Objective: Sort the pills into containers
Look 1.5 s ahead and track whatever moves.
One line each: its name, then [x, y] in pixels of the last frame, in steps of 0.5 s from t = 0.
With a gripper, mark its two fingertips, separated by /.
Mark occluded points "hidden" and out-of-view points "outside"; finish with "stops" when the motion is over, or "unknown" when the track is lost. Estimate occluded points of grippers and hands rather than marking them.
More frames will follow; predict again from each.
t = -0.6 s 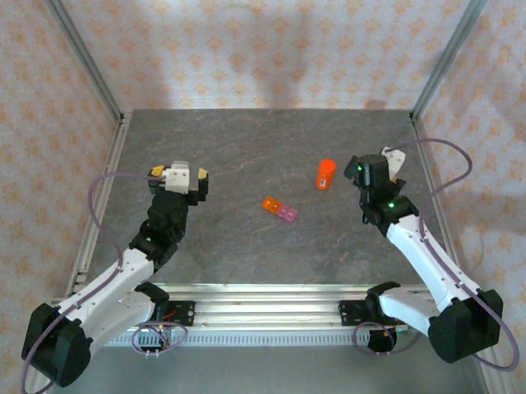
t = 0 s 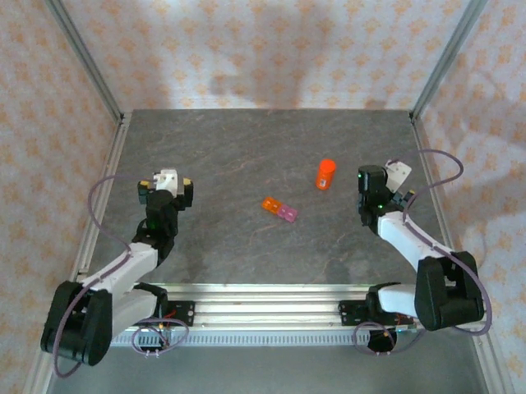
robot's left gripper: [150, 180]/[182, 180] [164, 184]/[194, 186] [162, 180]/[191, 180] [159, 180]/[187, 178]
robot's right gripper: [382, 175]/[409, 191] [372, 182]/[399, 195] [365, 181]/[393, 191] [365, 179]/[392, 189]

